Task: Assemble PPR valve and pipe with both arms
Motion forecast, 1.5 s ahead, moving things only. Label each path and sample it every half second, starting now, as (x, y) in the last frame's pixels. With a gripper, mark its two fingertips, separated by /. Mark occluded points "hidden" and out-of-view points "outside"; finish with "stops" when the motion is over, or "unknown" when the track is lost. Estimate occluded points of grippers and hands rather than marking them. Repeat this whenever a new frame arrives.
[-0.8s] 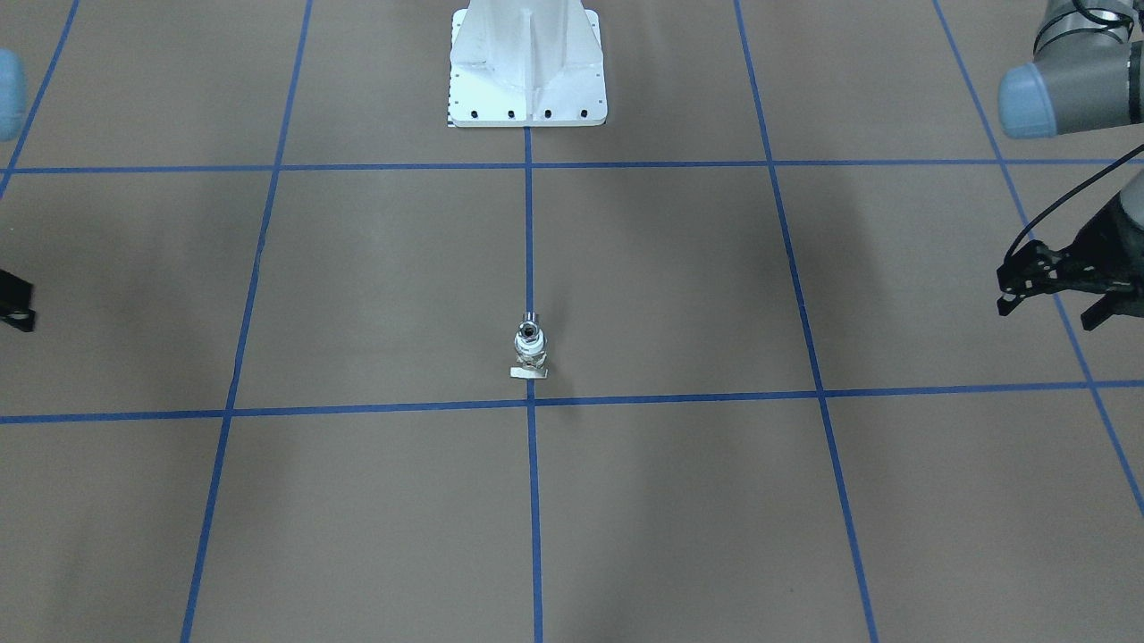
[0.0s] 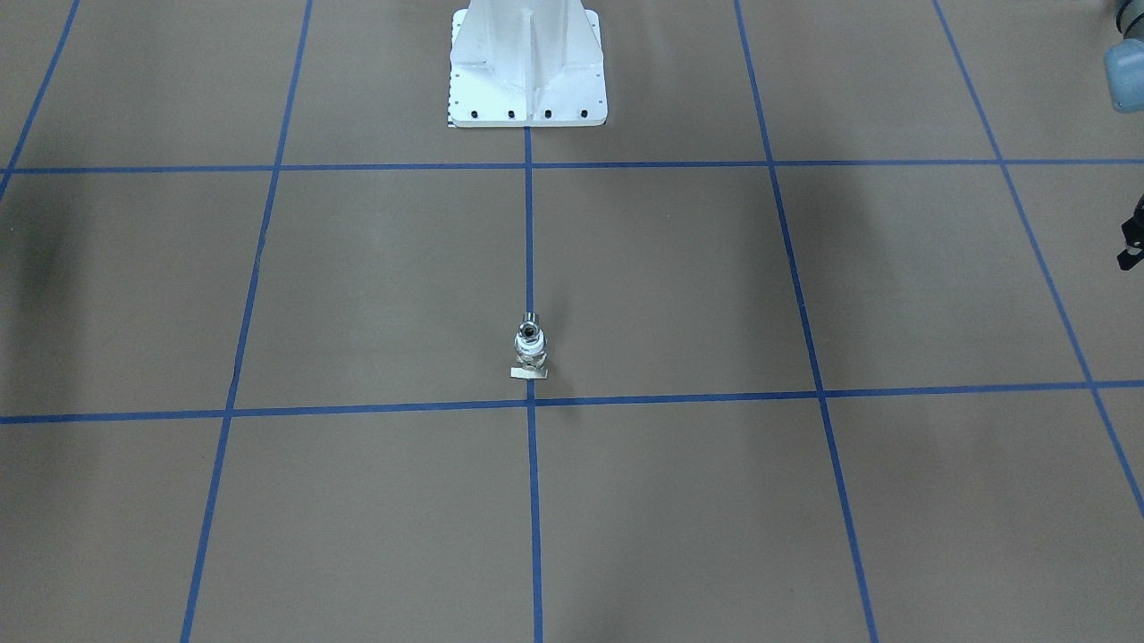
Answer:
robot's left gripper: outside/(1128, 266) outside outside outside

